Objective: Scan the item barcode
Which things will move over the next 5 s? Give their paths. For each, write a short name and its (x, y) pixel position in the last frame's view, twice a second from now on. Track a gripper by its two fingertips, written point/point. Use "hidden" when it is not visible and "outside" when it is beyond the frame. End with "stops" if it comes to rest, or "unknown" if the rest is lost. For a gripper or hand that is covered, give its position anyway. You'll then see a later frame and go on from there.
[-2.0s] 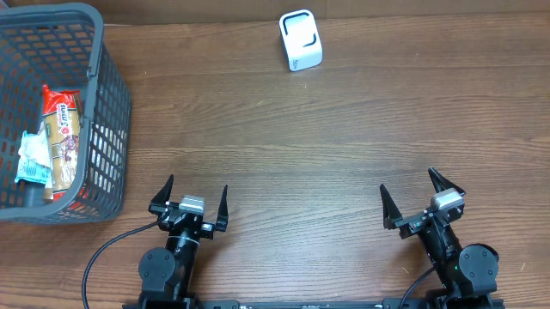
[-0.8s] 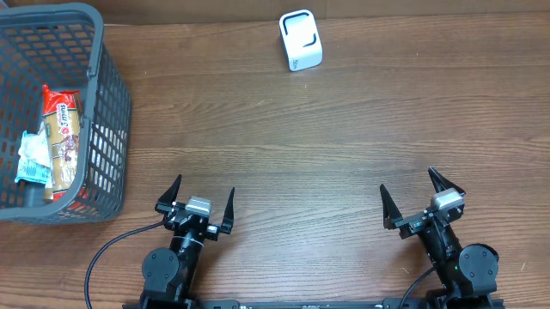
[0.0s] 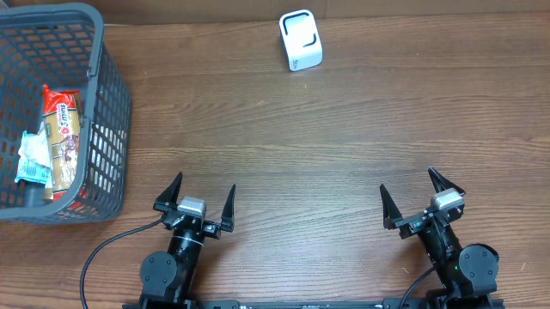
red and tan spaghetti packet: (64, 142) (64, 142) (64, 142) (64, 142) (64, 142) (64, 143) (66, 144) (35, 121) (72, 113) (170, 127) (268, 141)
robot's left gripper: (184, 174)/(230, 186) (131, 140)/(190, 142) (17, 36)/(79, 25) (7, 126)/(42, 95) (29, 157)/(65, 132) (57, 172)/(91, 152) (79, 161)/(80, 160) (35, 131)/(37, 130) (62, 53)/(63, 53) (217, 108)/(218, 108) (283, 146)/(284, 146)

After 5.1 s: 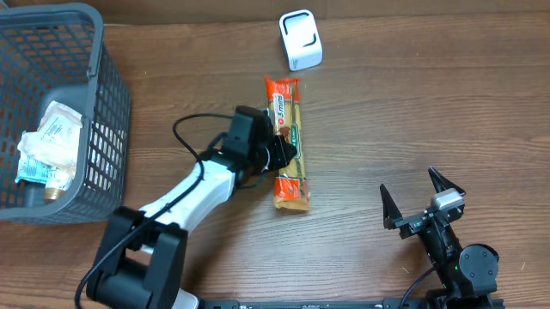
cream and brown snack pouch: (54, 141) (54, 141) (54, 141) (54, 141) (54, 141) (56, 140) (64, 134) (70, 134) (80, 138) (91, 142) (91, 142)
white tube with gold cap: (61, 164) (61, 164) hidden (61, 164) (61, 164) (62, 164) (65, 162) (71, 161) stops
small teal packet: (34, 159) (34, 159) (34, 159) (34, 159) (34, 159) hidden (40, 160) (43, 160) stops
robot's left gripper: (287, 151)/(289, 151) (273, 148)/(304, 138) (104, 81)/(147, 60) (10, 166)/(35, 123) (33, 175)/(59, 141) (46, 173)/(69, 141) (58, 150)/(77, 130) (74, 135)/(74, 135) (22, 94)/(22, 94) (32, 77)/(38, 74) (36, 107)/(73, 82)

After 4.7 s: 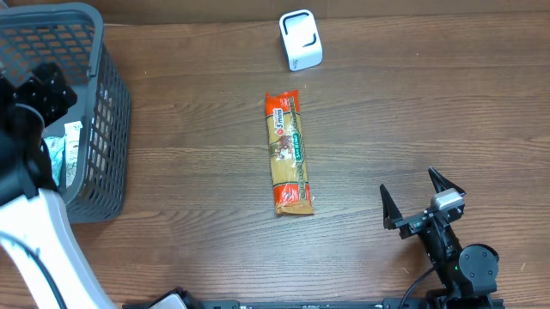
cream and brown snack pouch: (91, 142) (91, 142) (91, 142) (91, 140) (91, 137) (90, 135) (89, 132) (88, 130) (88, 130) (88, 130) (74, 122)
robot's left gripper: (11, 96)/(51, 70) (34, 107)/(71, 83) (46, 114)/(82, 100) (81, 115)/(111, 108) (92, 125)/(120, 118) (90, 123)/(122, 118) (102, 114)/(103, 114) (89, 119)/(103, 111) (93, 138)/(117, 123) (104, 130)/(107, 128) (95, 132)/(98, 130)

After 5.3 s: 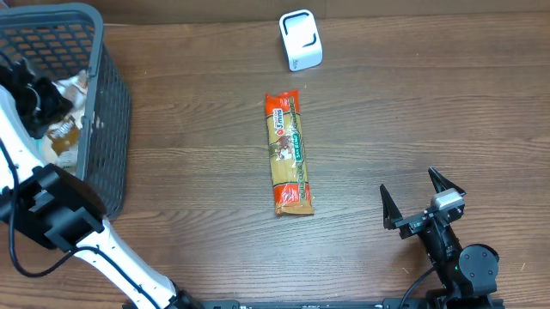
red and tan spaghetti packet: (289, 153) (289, 153) (289, 153) (293, 155) (297, 156) (302, 159) (307, 162) stops
cream and brown snack pouch: (65, 117) (26, 81) (101, 65) (164, 96) (227, 127) (279, 152) (288, 157) stops
robot's left gripper: (61, 110)/(65, 107) (13, 70)/(18, 67) (90, 34)/(96, 33) (212, 91)/(217, 90) (250, 132)/(254, 131) (271, 139)/(275, 139) (282, 147)/(305, 149) (254, 125)/(295, 122) (34, 80)/(88, 51) (3, 147)/(39, 112) (49, 166)/(86, 149)

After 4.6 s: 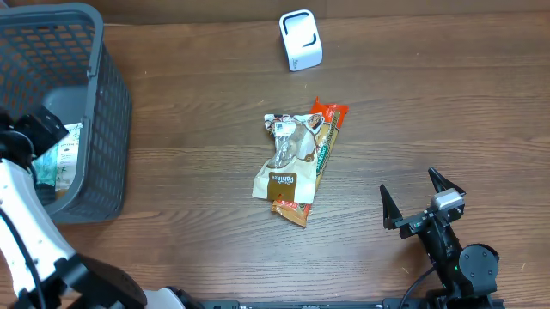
cream and brown snack pouch: (289, 158) (289, 158) (289, 158) (289, 158) (289, 158) (289, 158) (289, 158) (305, 155) (304, 151) (302, 147) (302, 147)
white tube with gold cap: (67, 160) (67, 160) (67, 159) (62, 146) (24, 73) (128, 48) (231, 114) (265, 139) stops
robot's left gripper: (15, 152)/(53, 121) (57, 170)/(91, 154) (69, 184)/(102, 169) (85, 176)/(86, 175) (15, 68)/(16, 67) (135, 51)/(137, 51) (241, 127)/(241, 127) (262, 152)/(290, 144) (224, 142)/(260, 128) (28, 98)/(79, 65) (19, 150)/(60, 121)

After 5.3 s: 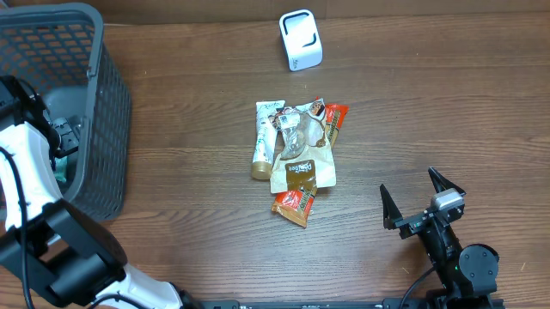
small teal packet: (50, 159) (50, 159) (50, 156) (58, 153) (58, 153) (58, 153) (59, 152) (51, 134) (82, 74) (196, 98) (235, 139)
robot's left gripper: (38, 161)/(80, 141) (39, 185)/(76, 169) (51, 184)/(70, 175) (67, 182)/(67, 182) (39, 170)/(76, 150) (23, 149)/(63, 136) (63, 158)/(72, 155) (68, 152)/(69, 152) (63, 42)/(64, 41) (216, 112)/(217, 112) (252, 148)/(261, 147)

